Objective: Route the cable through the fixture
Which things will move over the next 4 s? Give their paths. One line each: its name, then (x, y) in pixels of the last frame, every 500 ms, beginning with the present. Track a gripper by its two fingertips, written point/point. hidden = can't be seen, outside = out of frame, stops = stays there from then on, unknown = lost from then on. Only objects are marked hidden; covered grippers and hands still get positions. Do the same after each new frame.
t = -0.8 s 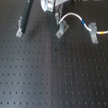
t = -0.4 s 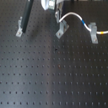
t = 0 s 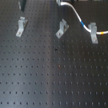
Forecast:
white cable with colored bands: (81, 22) (80, 23) (79, 23) (79, 21) (78, 20) (77, 18) (76, 27) (75, 31) (76, 31)
robot gripper: (59, 6)/(61, 4) (58, 3)/(60, 1) (57, 1)/(59, 0) (57, 1)/(59, 0) (56, 1)/(58, 0) (55, 0)/(57, 0) (56, 10)/(56, 9) (59, 14)/(57, 12) (60, 12)/(58, 11)

